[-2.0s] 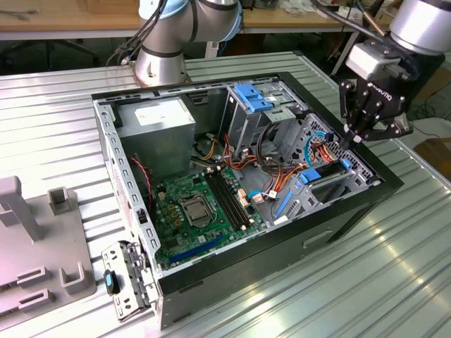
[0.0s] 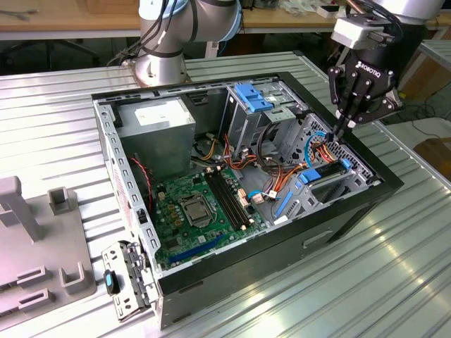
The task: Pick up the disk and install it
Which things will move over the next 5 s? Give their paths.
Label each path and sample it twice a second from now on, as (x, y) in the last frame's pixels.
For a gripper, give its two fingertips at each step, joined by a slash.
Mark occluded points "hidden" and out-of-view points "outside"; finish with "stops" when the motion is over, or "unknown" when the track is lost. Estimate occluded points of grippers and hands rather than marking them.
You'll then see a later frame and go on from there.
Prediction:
gripper: (342, 132)/(345, 134) (336, 126)/(339, 129) (333, 127)/(340, 132) (328, 128)/(337, 135) (328, 130)/(337, 137) (333, 134)/(343, 141) (332, 137)/(342, 143) (334, 142)/(337, 144) (334, 143)/(336, 145) (336, 149)/(339, 151) (334, 151)/(336, 153)

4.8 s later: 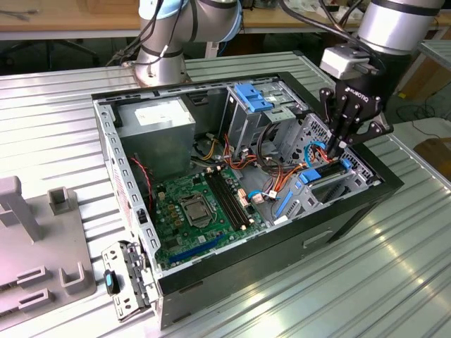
gripper: (334, 150)/(337, 153) (335, 152)/(337, 154) (333, 155)/(336, 157) (332, 158)/(335, 160) (331, 158)/(334, 160) (331, 158)/(333, 160) (330, 159)/(333, 162) stops

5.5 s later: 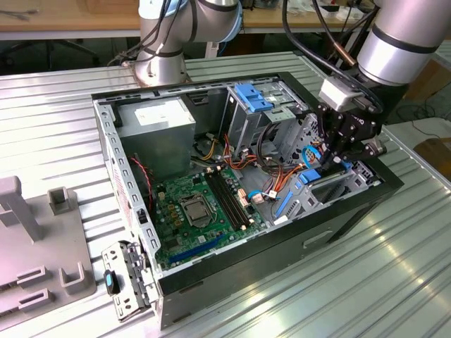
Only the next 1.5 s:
gripper: (327, 163)/(330, 165) (327, 161)/(330, 164) (331, 152)/(337, 158) (334, 155)/(334, 155)

